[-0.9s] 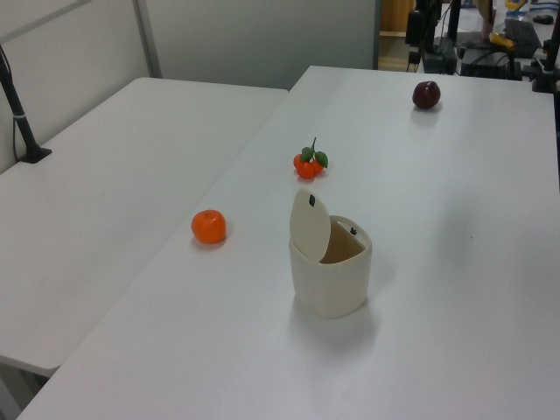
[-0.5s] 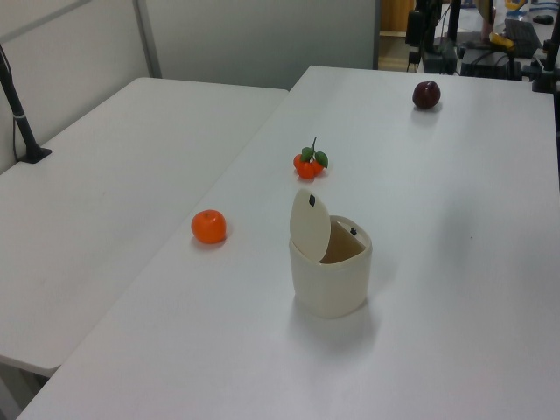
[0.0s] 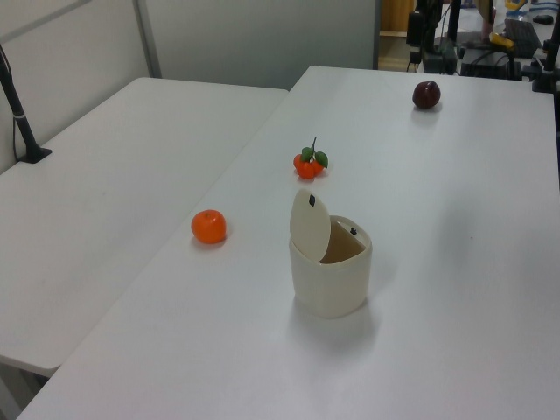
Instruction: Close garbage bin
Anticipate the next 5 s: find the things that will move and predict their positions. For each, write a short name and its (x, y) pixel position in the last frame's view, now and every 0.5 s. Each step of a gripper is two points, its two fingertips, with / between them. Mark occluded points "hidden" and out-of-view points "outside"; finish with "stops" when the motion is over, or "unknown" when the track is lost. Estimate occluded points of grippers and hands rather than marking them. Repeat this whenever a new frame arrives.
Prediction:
cream garbage bin lid: (310, 225) (310, 225) (310, 225) (310, 225) (310, 225) (310, 225) (310, 225) (312, 225) (318, 227) (325, 231) (328, 236)
gripper: (427, 48)/(415, 63) (421, 60)/(421, 60) (420, 62)/(420, 63) (368, 91)/(368, 91) (306, 122)/(306, 122) (278, 167)/(278, 168) (285, 189)/(285, 189) (305, 202)/(305, 202) (316, 204)/(316, 205) (330, 207)/(330, 207) (339, 222)/(339, 222)

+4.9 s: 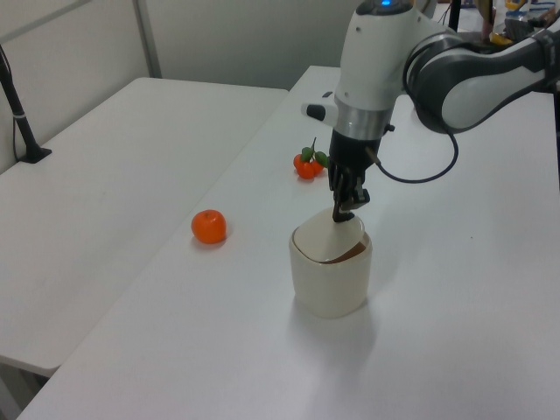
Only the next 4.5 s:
gripper: (338, 219)/(338, 220) (340, 231)/(340, 231) (340, 232)/(340, 232) (340, 232)/(340, 232) (340, 233)/(340, 233) (340, 233)/(340, 233) (340, 233)/(340, 233) (345, 219)/(345, 220) (360, 151)/(360, 151) (397, 96)/(397, 96)

